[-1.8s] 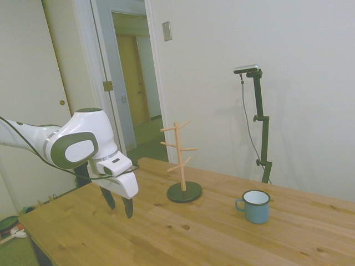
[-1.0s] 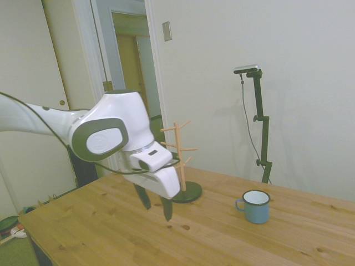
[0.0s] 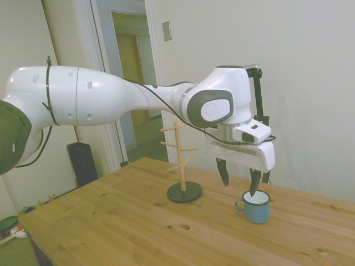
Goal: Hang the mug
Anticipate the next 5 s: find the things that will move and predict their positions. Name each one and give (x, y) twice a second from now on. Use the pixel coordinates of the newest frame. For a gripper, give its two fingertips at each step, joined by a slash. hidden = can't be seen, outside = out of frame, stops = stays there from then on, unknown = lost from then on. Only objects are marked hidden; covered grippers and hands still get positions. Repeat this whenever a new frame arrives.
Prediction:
blue enamel mug: (255, 207) (255, 207) (255, 207) (255, 207) (255, 207) (251, 205) (248, 203) (248, 203) (247, 202) (247, 203) (244, 176)
gripper: (251, 193)/(228, 184) (266, 209)/(246, 191) (267, 206)/(254, 187) (265, 212)/(254, 194) (262, 212)/(251, 195) (258, 214)/(248, 197) (257, 214)/(247, 198) (256, 212)/(248, 200) (255, 207)/(253, 204) (254, 210)/(254, 209) (254, 183)/(254, 183)

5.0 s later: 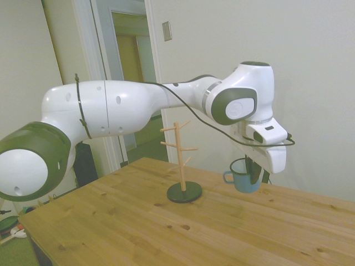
blue enamel mug: (244, 176) (229, 153) (224, 146) (220, 144) (217, 142) (215, 141) (213, 142) (205, 141) (201, 141) (196, 142) (188, 165)
gripper: (254, 183)/(254, 183) (241, 156)/(241, 156) (235, 147)/(235, 147) (231, 143)/(231, 143) (226, 142)/(226, 142) (224, 140)/(224, 140) (222, 141)/(222, 141) (214, 138)/(214, 138) (208, 138)/(208, 138) stops

